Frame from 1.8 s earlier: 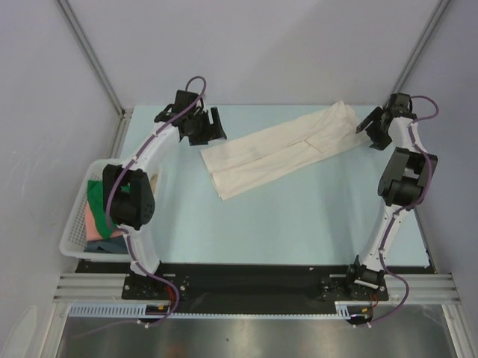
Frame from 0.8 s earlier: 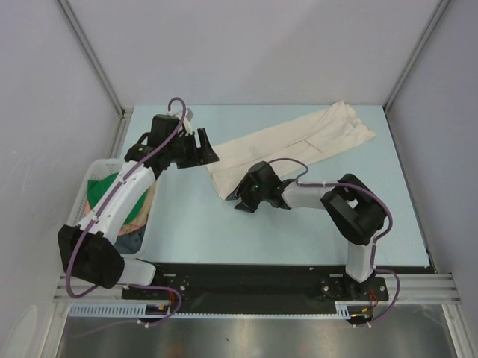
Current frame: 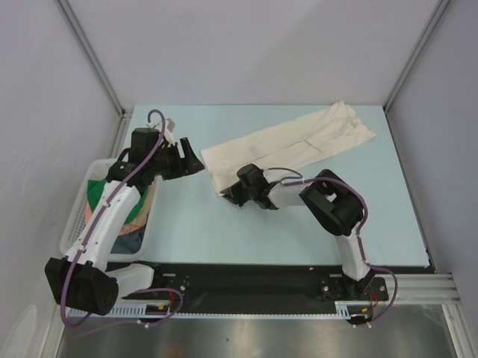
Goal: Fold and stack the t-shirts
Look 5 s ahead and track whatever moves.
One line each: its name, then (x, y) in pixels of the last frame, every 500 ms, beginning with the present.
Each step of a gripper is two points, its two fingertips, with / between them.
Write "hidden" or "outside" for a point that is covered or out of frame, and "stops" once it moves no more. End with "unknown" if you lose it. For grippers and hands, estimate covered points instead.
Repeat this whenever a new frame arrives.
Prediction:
cream t-shirt: (288, 150) (292, 164) (295, 176) (295, 176) (295, 176) (291, 180) (281, 190) stops
robot's left gripper: (185, 171)/(203, 166) (187, 175)/(204, 170) (213, 199)/(229, 198) (216, 207)/(231, 209) (226, 208)/(229, 208) (224, 216)/(224, 216) (221, 239)/(221, 239) (229, 244)/(229, 244) (228, 245)/(228, 245) (228, 244)/(228, 244) (225, 245)/(231, 245)
robot's right gripper: (223, 192)/(225, 195) (242, 217)/(242, 217) (291, 240)/(304, 248) (330, 169)/(343, 181) (345, 140)/(356, 152) (350, 130)/(359, 141) (326, 125)/(330, 129) (317, 116)/(319, 118) (333, 127)/(348, 140) (295, 192)/(315, 199) (293, 261)/(306, 270)

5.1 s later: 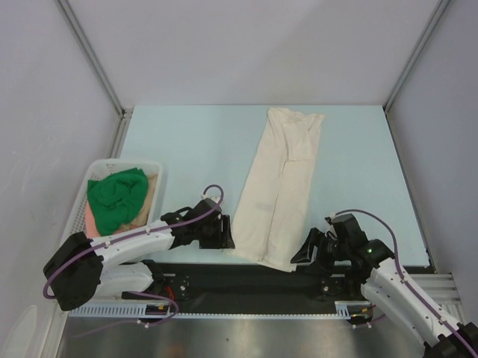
robot's left gripper: (220, 246)/(233, 246) (221, 246)/(233, 247) (226, 247)/(233, 247) (227, 247)/(232, 248) (228, 248)/(232, 248) (217, 244)/(227, 244) (265, 239)/(265, 239) (272, 249)/(272, 249) (268, 256)/(268, 256) (262, 256)/(263, 256) (233, 235)/(241, 236)
robot's right gripper: (292, 262)/(304, 271) (289, 262)/(298, 269) (287, 259)/(294, 265) (287, 259)/(294, 266) (287, 262)/(294, 268) (294, 262)/(305, 268) (296, 256)/(307, 262) (298, 261)/(308, 267) (294, 262)/(303, 269) (285, 265)/(294, 272) (284, 267)/(290, 272)

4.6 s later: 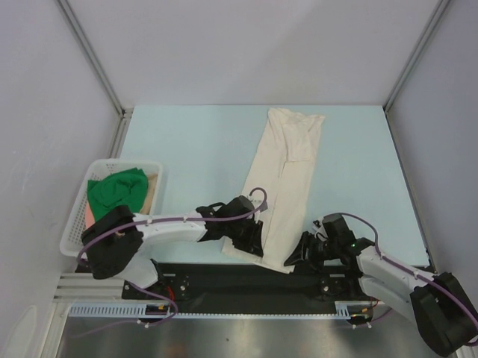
cream t-shirt: (279, 189) (279, 189) (279, 189) (279, 189) (282, 172) (284, 162) stops
robot's left gripper: (259, 254)/(263, 255) (223, 236)/(232, 238) (219, 244)/(228, 245) (230, 249)/(230, 249) (250, 195)/(250, 195) (258, 160)/(258, 160) (262, 156)/(262, 156) (242, 153)/(257, 150) (256, 168)/(263, 167) (258, 175)/(264, 175) (249, 184)/(257, 184)
robot's right gripper: (285, 265)/(293, 272) (284, 266)/(290, 272) (284, 262)/(289, 267) (287, 265)/(287, 265) (299, 217)/(299, 217) (304, 178)/(304, 178) (309, 177)/(309, 177) (313, 164)/(320, 171) (301, 177)/(303, 179) (293, 181)/(294, 182) (306, 146)/(310, 148)

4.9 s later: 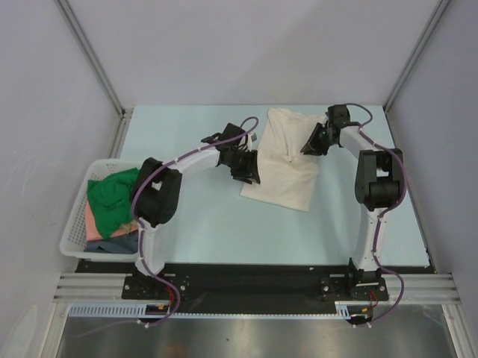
robot's left gripper: (253, 183)/(260, 182) (250, 181)/(258, 181) (265, 176)/(271, 175) (268, 160)/(274, 157) (259, 156)/(268, 153) (229, 168)/(240, 166) (235, 194)/(241, 187) (239, 198)/(244, 191) (240, 200)/(244, 193) (241, 197)/(244, 191) (243, 192)/(243, 192)
robot's right gripper: (302, 152)/(304, 154) (309, 150)/(316, 154) (296, 182)/(296, 182) (300, 165)/(300, 165) (310, 153)/(314, 157) (315, 185)/(323, 198) (303, 208)/(307, 224) (303, 204)/(305, 215) (301, 201)/(303, 211) stops

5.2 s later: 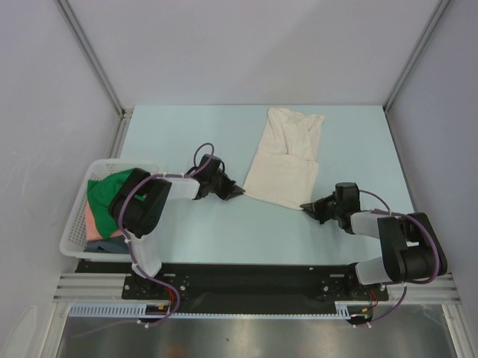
cream t-shirt: (285, 160) (274, 178) (271, 181) (270, 178) (272, 171) (274, 168) stops
robot's left gripper: (243, 191)/(243, 191) (233, 218)/(233, 218) (225, 236)/(225, 236) (232, 174)/(232, 174) (242, 141)/(242, 141) (248, 137)/(248, 137) (235, 128)/(248, 122) (245, 133)/(254, 132) (264, 150)/(269, 146) (250, 138)/(257, 132) (256, 152)/(263, 147)
robot's right gripper: (302, 207)/(302, 207) (300, 221)/(300, 221) (301, 249)/(301, 249) (302, 193)/(302, 193) (302, 150)/(302, 150) (305, 151)/(305, 151) (315, 131)/(321, 138) (293, 144)/(298, 149) (292, 149)/(292, 150) (306, 136)/(308, 140) (296, 144)/(297, 146)

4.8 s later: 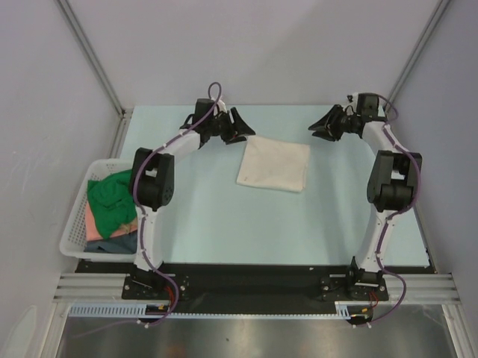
cream t-shirt: (274, 164) (274, 164) (274, 164) (274, 164) (274, 164) (274, 164) (274, 164) (274, 164) (276, 165) (314, 155) (348, 142)
robot's left gripper: (247, 140)/(255, 134) (258, 169)/(265, 164) (254, 175)/(261, 169) (267, 177)/(275, 174) (286, 192)/(293, 189) (284, 192)/(292, 189) (249, 184)/(257, 183) (230, 176)/(238, 173) (222, 172)/(230, 168) (218, 184)/(226, 180) (217, 194)/(225, 189)
robot's right gripper: (309, 129)/(312, 134) (275, 166)/(276, 167) (288, 185)/(288, 186) (294, 178)/(295, 179) (318, 153)/(326, 163) (307, 147)/(316, 157) (298, 149)/(307, 156) (296, 154)/(299, 156) (301, 158)/(301, 158) (346, 139)/(346, 139) (374, 133)/(374, 133)

